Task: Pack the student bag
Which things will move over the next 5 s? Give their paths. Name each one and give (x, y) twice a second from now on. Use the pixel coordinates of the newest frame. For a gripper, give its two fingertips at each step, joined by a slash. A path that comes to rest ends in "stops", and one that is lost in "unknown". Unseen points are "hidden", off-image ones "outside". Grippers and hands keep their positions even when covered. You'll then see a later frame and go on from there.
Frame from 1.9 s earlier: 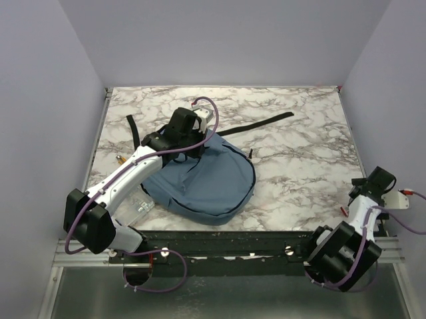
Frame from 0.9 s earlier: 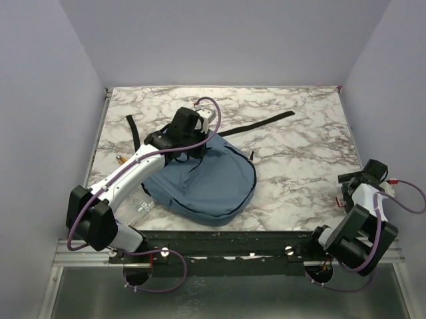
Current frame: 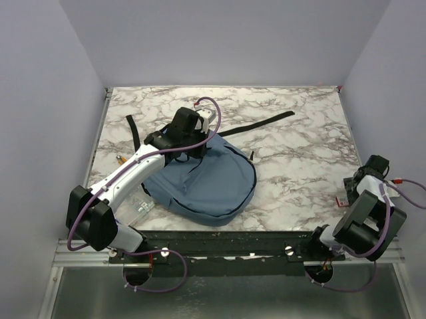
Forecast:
small red and white box: (343, 201) (342, 200) (337, 195) (326, 191) (269, 178) (214, 165) (201, 164) hidden hidden hidden hidden
robot's left gripper: (207, 152)/(207, 152) (207, 152)/(207, 152) (207, 152)/(207, 152) (207, 152)/(207, 152) (207, 151)/(207, 151) (204, 150)/(204, 150) (201, 149)/(201, 149) (200, 149)/(200, 149) (199, 143)/(199, 143) (201, 145)/(205, 147) (189, 143)/(202, 148)
robot's right gripper: (347, 190)/(350, 206) (346, 190)/(349, 204) (340, 188)/(344, 198) (333, 187)/(337, 194) (291, 158)/(296, 164) (211, 158)/(218, 161) (193, 154)/(198, 155) (194, 149)/(197, 153) (188, 145)/(191, 157) (204, 155)/(210, 169) (195, 171)/(207, 171)

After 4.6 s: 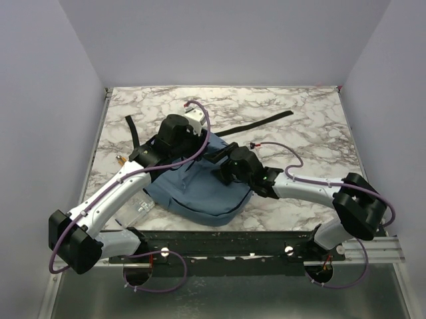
blue backpack: (199, 178) (199, 175) (199, 175) (199, 175) (199, 176) (203, 181) (204, 183) stops
robot's left gripper: (200, 145)/(207, 148) (181, 145)/(195, 149) (164, 168)/(175, 166) (174, 185)/(180, 182) (176, 185)/(183, 181) (180, 187)/(184, 184) (194, 189)/(197, 186) (199, 189)/(199, 189) (182, 180)/(188, 178) (176, 190)/(179, 188) (179, 194)/(181, 193)
robot's right gripper: (205, 156)/(213, 170) (191, 170)/(202, 169) (177, 163)/(183, 161) (180, 176)/(187, 174) (187, 185)/(189, 184) (191, 193)/(191, 193) (193, 195)/(193, 195) (196, 201)/(200, 194) (189, 192)/(195, 187) (182, 189)/(189, 180) (189, 194)/(189, 193)

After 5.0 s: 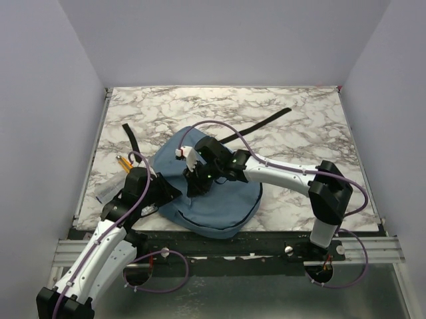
robot's left gripper: (179, 194)/(181, 193) (184, 193)/(184, 192) (184, 192)/(185, 192) (188, 194)/(191, 193) (192, 194)/(194, 194) (194, 196)/(196, 196) (196, 189)/(199, 188) (195, 192)/(201, 191) (201, 194)/(205, 193) (202, 194)/(203, 194) (202, 196)/(202, 196)
robot's right gripper: (188, 195)/(189, 193) (194, 189)/(194, 189) (191, 175)/(191, 175) (190, 166)/(193, 166) (198, 192)/(209, 194) (201, 192)/(202, 192) (203, 196)/(203, 196) (198, 195)/(198, 195) (199, 197)/(199, 197) stops

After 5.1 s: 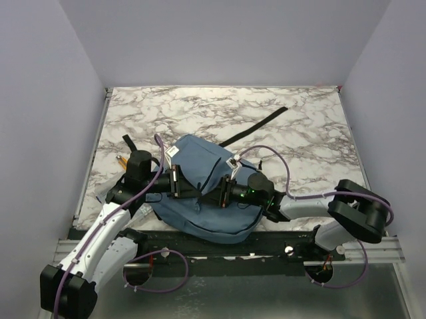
blue backpack: (208, 190) (209, 190) (209, 190) (209, 190) (209, 190) (209, 190) (209, 190) (211, 183) (217, 166) (217, 160) (216, 160)
robot's left gripper: (202, 194)/(202, 194) (192, 187)/(195, 187) (195, 200)/(196, 199) (197, 200)/(198, 200) (198, 201)/(198, 200) (198, 201)/(198, 201) (198, 201)/(199, 201) (198, 201)/(198, 201) (196, 204)/(198, 203) (216, 171)/(224, 174) (222, 155)/(229, 156)
robot's right gripper: (198, 199)/(201, 197) (192, 181)/(201, 177) (192, 181)/(202, 180) (194, 186)/(203, 185) (197, 185)/(208, 183) (191, 192)/(197, 192) (194, 193)/(194, 193) (200, 181)/(200, 181) (217, 142)/(217, 142) (214, 143)/(214, 143) (211, 142)/(211, 142)

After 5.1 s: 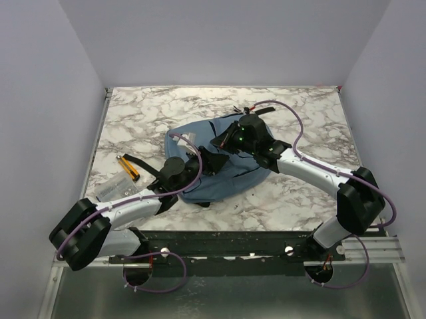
blue backpack: (216, 159) (216, 159) (216, 160) (215, 162) (214, 168) (214, 170) (214, 173) stops
robot's left gripper: (224, 155)/(228, 155) (214, 159)/(222, 160) (223, 153)/(227, 153) (221, 164)/(221, 164) (212, 176)/(212, 176) (212, 184)/(212, 184) (216, 188)/(216, 188) (216, 189)/(219, 190) (212, 182)/(215, 182) (214, 178)/(218, 178) (217, 179)/(217, 179)
robot's right gripper: (211, 142)/(211, 142) (211, 141)/(211, 141) (212, 141)/(212, 141) (208, 143)/(208, 143) (202, 128)/(202, 128) (205, 101)/(206, 101) (215, 121)/(226, 119) (207, 139)/(212, 138) (205, 140)/(210, 138) (201, 141)/(205, 137) (202, 140)/(202, 140)

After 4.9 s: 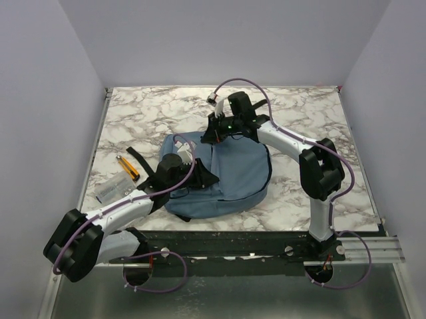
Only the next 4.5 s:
blue backpack: (216, 174) (216, 174) (216, 175) (216, 175) (213, 173) (220, 133) (221, 115) (221, 100) (221, 99) (218, 101)
robot's left gripper: (217, 179)/(219, 179) (218, 183)/(218, 183) (218, 188)/(220, 189) (208, 178)/(214, 180) (215, 177)/(220, 183) (204, 165)/(211, 172) (199, 170)/(207, 176) (195, 168)/(204, 172) (193, 166)/(202, 170) (179, 162)/(195, 161)
robot's right gripper: (202, 140)/(202, 140) (202, 131)/(202, 131) (209, 115)/(219, 117) (261, 148)/(280, 155) (255, 166)/(255, 166) (244, 89)/(244, 89) (232, 60)/(232, 60) (210, 77)/(210, 77) (207, 76)/(208, 76) (205, 75)/(206, 75)

